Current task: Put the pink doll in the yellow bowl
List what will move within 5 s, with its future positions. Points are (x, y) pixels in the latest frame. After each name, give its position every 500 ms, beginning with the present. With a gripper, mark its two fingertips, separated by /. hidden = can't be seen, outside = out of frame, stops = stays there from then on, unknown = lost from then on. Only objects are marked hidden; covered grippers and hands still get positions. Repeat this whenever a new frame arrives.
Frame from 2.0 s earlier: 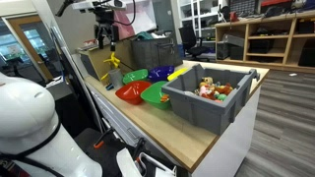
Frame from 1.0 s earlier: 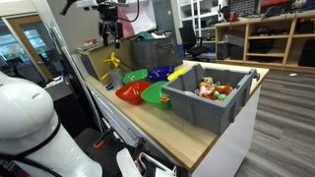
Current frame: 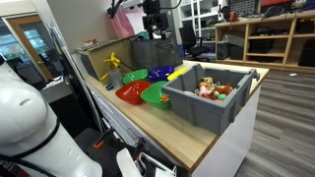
gripper: (164, 40)/(152, 39) (194, 39)/(181, 38) (214, 45)/(199, 46) (213, 43)/(198, 45) (214, 44)/(200, 45) (224, 59)/(209, 59) (230, 80)/(214, 77) (219, 91)/(205, 86) (212, 94)/(199, 89) (209, 92)/(195, 88) (206, 93)/(198, 91)

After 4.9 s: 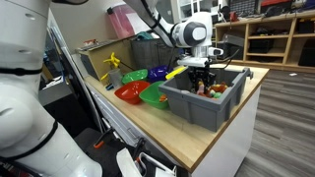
pink doll: (201, 89) (200, 80) (199, 70) (188, 63) (177, 63) (174, 64) hidden hidden hidden hidden hidden
gripper: (206, 93)/(197, 91) (204, 88)/(204, 88) (202, 68)/(202, 68) (188, 59)/(188, 59) (172, 59)/(172, 59) (175, 64)/(175, 64) (179, 64)/(179, 64) (182, 60)/(179, 60) (191, 52)/(181, 51) (192, 38)/(181, 40) (187, 30)/(174, 34)

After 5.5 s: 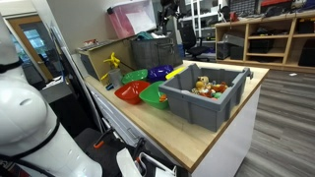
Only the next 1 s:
gripper: (180, 30)/(166, 35) (166, 35)/(153, 38) (152, 23)/(139, 27)

